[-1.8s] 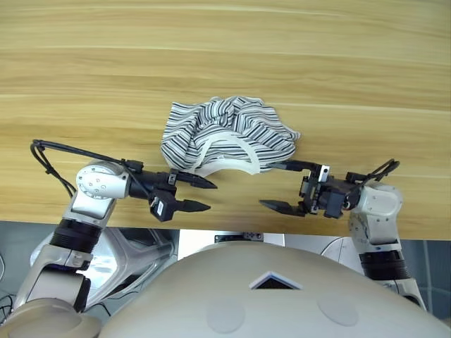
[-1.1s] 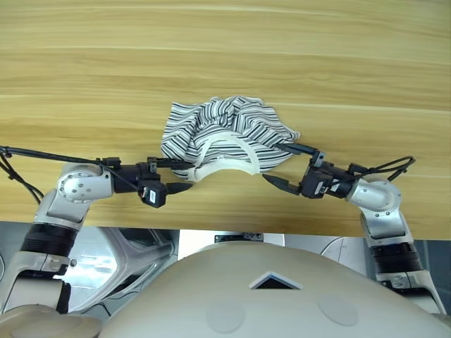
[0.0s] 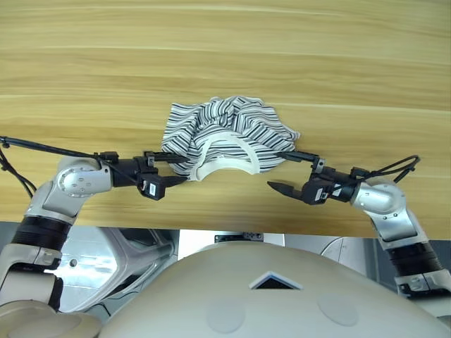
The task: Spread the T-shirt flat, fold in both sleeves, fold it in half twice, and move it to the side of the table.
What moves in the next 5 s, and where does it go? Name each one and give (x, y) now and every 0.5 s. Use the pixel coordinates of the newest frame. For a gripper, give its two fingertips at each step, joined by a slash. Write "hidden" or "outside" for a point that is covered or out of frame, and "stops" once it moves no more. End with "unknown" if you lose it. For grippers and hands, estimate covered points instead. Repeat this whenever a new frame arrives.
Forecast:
black and white striped T-shirt: (228, 137) (228, 137) (232, 132) (236, 127) (240, 123) (264, 90) (288, 58) (297, 32) (283, 72) (280, 99) (282, 42)
left gripper: (190, 159)/(188, 178) (190, 163)/(186, 183) (188, 140)/(186, 155) (187, 116)/(185, 126) (186, 93)/(185, 98) outside outside outside outside (133, 97)/(127, 106) outside
right gripper: (274, 154)/(267, 182) (277, 148)/(269, 175) (283, 143)/(277, 162) (289, 138)/(285, 150) (295, 132)/(293, 137) outside outside outside outside outside outside

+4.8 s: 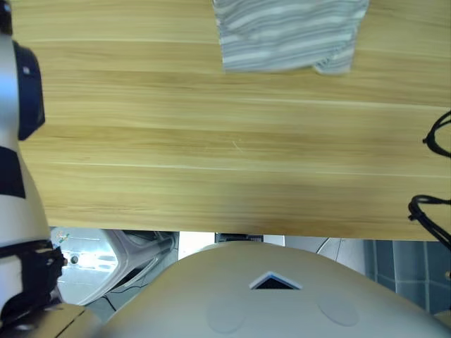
black and white striped T-shirt: (289, 25) (271, 67) (254, 109) (246, 128) (246, 130) (246, 130) (247, 130) (248, 131) (249, 131) (251, 132) (254, 132)
left gripper: outside outside (187, 197)/(185, 200) (188, 173)/(185, 182) (188, 134)/(185, 151) (186, 155)/(184, 159) (181, 155)/(179, 156) (176, 153)/(174, 155) (167, 156)/(166, 158) (157, 156)/(156, 158) (156, 139)/(154, 146)
right gripper: outside outside (300, 199)/(301, 203) (310, 186)/(310, 191) (326, 164)/(326, 172) (302, 178)/(302, 181) (301, 164)/(301, 166) (308, 160)/(308, 162) (316, 160)/(316, 162) (329, 160)/(329, 162) (332, 153)/(331, 157)

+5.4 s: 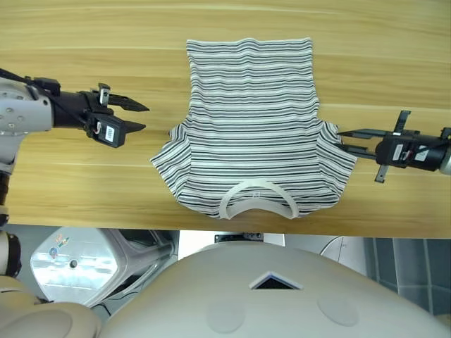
left gripper: (150, 110)/(147, 126) (157, 132)/(153, 148) (163, 154)/(159, 169) (160, 161)/(159, 163) (147, 149)/(144, 161) (154, 151)/(150, 163) (160, 157)/(158, 163) (162, 151)/(160, 154) (179, 146)/(176, 150) (207, 148)/(205, 152) (220, 149)/(217, 152)
right gripper: (336, 134)/(333, 144) (338, 123)/(330, 151) (340, 112)/(326, 158) (338, 113)/(324, 160) (344, 113)/(329, 159) (345, 110)/(330, 158) (343, 111)/(327, 158) (342, 111)/(326, 158) (341, 111)/(326, 158) (339, 111)/(324, 158) (337, 111)/(322, 157)

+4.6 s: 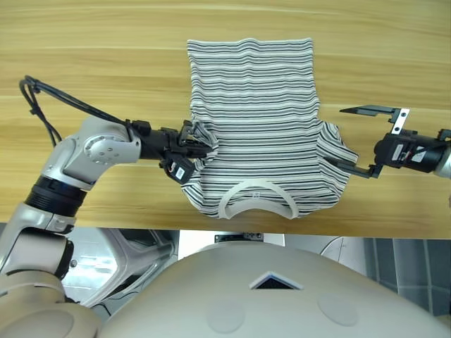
left gripper: (213, 149)/(211, 153) (221, 149)/(219, 152) (233, 147)/(228, 156) (248, 140)/(238, 164) (209, 80)/(211, 139) (202, 90)/(204, 142) (203, 92)/(205, 142) (205, 92)/(206, 143) stops
right gripper: (339, 111)/(324, 158) (337, 111)/(322, 157) (335, 110)/(319, 157) (332, 110)/(317, 156) (347, 99)/(327, 146) (371, 133)/(354, 172) (376, 131)/(356, 165) (367, 134)/(351, 165) (355, 148)/(351, 162) (351, 151)/(350, 157) (334, 140)/(334, 145)

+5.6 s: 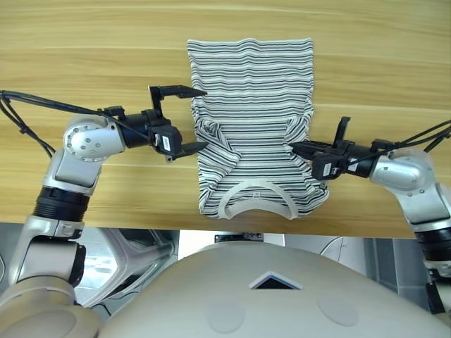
left gripper: (208, 93)/(209, 143) (210, 93)/(211, 143) (208, 92)/(210, 145) (193, 116)/(194, 171) (188, 173)/(180, 213) (198, 171)/(189, 210) (208, 169)/(199, 207) (210, 168)/(199, 206) (209, 176)/(199, 211) (211, 187)/(203, 212) (212, 201)/(207, 211)
right gripper: (290, 144)/(291, 149) (285, 137)/(284, 149) (298, 117)/(289, 142) (349, 105)/(326, 150) (340, 165)/(327, 205) (326, 167)/(315, 207) (313, 170)/(303, 209) (327, 171)/(318, 212) (310, 175)/(304, 215) (298, 188)/(295, 217) (297, 202)/(296, 214)

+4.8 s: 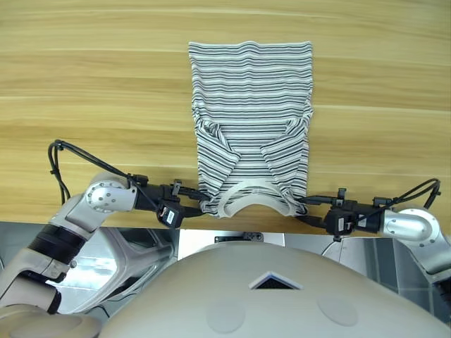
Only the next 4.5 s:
black and white striped T-shirt: (252, 129) (252, 129) (253, 130) (254, 141) (255, 151) (257, 143) (261, 123) (262, 112) (260, 112) (259, 110)
left gripper: (211, 199)/(206, 213) (213, 204)/(210, 209) (209, 204)/(207, 208) (200, 212)/(198, 216) (192, 216)/(189, 221) (189, 187)/(186, 191) (194, 121)/(192, 124) (202, 60)/(200, 66) (213, 67)/(211, 71) (223, 72)/(221, 75)
right gripper: (297, 200)/(295, 216) (297, 204)/(297, 211) (303, 207)/(304, 212) (306, 218)/(309, 225) (310, 225)/(314, 233) (323, 197)/(325, 206) (337, 136)/(337, 143) (336, 82)/(334, 89) (313, 84)/(311, 89) (302, 80)/(300, 84)

